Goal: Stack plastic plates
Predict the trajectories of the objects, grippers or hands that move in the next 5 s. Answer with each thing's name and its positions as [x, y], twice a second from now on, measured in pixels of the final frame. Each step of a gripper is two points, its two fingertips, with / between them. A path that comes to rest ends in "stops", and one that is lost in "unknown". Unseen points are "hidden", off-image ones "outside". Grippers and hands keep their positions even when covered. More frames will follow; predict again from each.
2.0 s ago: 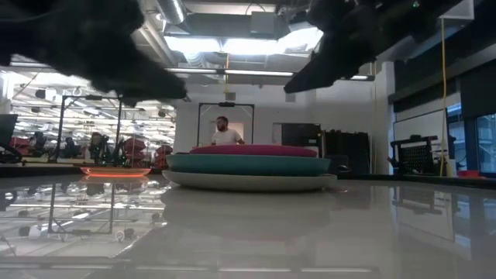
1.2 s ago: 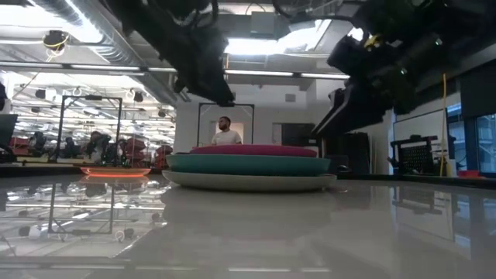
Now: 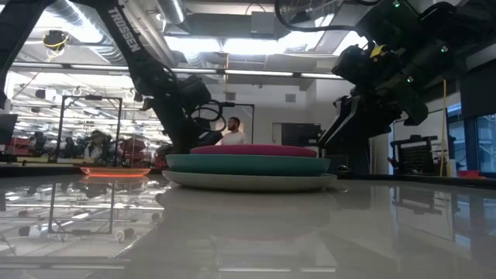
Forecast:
translucent orange plate: [115, 171] [115, 171] [115, 171] [115, 171] [115, 171] [115, 171] [115, 171] [115, 171] [119, 170] [137, 163] [165, 150]
robot's left gripper: [202, 175]/[208, 174] [205, 172]/[206, 172] [215, 138]/[215, 138] [232, 103]/[232, 103] [243, 123]/[243, 122] [231, 124]/[234, 122] [164, 127]/[168, 129] [137, 152]/[140, 156] [125, 169]/[128, 174] [128, 172]/[128, 172] [167, 144]/[167, 144]

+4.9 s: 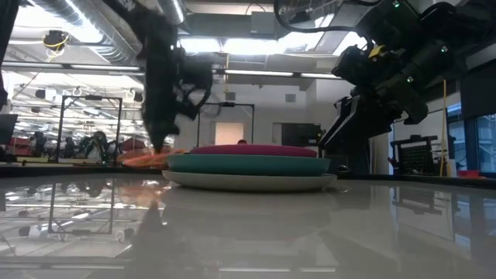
translucent orange plate: [152, 158] [210, 125] [260, 103] hidden hidden hidden hidden hidden hidden hidden hidden
robot's left gripper: [154, 154]/[154, 154] [213, 116]/[214, 116] [242, 83]/[242, 83] [234, 105]/[234, 104] [237, 106]/[235, 105] [226, 92]/[221, 88] [199, 63]/[195, 58] [165, 71]/[163, 67] [138, 56]/[138, 55] [122, 49]/[121, 49] [127, 68]/[126, 67]
robot's right gripper: [326, 147]/[321, 146] [326, 147]/[321, 146] [326, 147]/[321, 146] [325, 146]/[320, 145] [325, 146]/[320, 145] [336, 128]/[331, 129] [357, 79]/[351, 83] [386, 71]/[380, 77] [398, 65]/[398, 65] [395, 69]/[395, 70] [394, 75]/[394, 75]

